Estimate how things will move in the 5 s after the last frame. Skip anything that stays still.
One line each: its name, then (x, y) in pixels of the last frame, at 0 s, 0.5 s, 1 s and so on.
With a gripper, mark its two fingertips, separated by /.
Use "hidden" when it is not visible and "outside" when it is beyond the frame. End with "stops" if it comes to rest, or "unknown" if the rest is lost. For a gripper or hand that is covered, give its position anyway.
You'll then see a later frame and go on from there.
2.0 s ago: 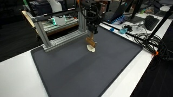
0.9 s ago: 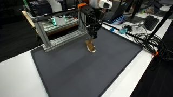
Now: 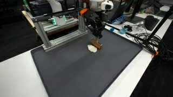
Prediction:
wooden roller: (96, 43) (98, 42) (94, 42) (92, 43) (92, 44) (90, 45) (85, 47) (86, 46) (89, 44) (93, 41) (94, 42)
gripper: (99, 34)/(95, 32) (100, 33)/(96, 31) (96, 32)/(92, 30) (96, 33)/(92, 31) (98, 33)/(94, 31) (98, 34)/(95, 32) (96, 36)/(94, 33) (90, 40)/(88, 36) (95, 34)/(93, 30) (97, 32)/(96, 28) (102, 27)/(103, 24)

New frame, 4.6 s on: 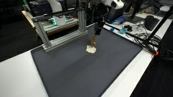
wooden roller: (93, 41) (95, 42) (96, 44) (92, 47) (89, 49) (86, 48) (85, 46) (89, 42) (84, 36) (80, 30) (79, 25)
gripper: (98, 31)/(97, 28) (103, 27)/(104, 25) (100, 32)/(101, 30) (97, 36)/(99, 33) (93, 39)/(95, 36) (92, 39)/(95, 36) (86, 38)/(89, 36) (92, 31)/(95, 28) (89, 14)/(93, 13) (73, 16)/(77, 13) (74, 13)/(79, 11)

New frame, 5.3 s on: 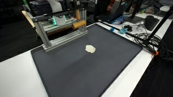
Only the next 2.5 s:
wooden roller: (79, 22) (78, 21) (77, 21) (76, 21) stops
gripper: (74, 6)/(79, 5) (74, 6)/(78, 5) (72, 6)/(77, 5) (71, 6)/(76, 5) (70, 5)/(77, 4) outside

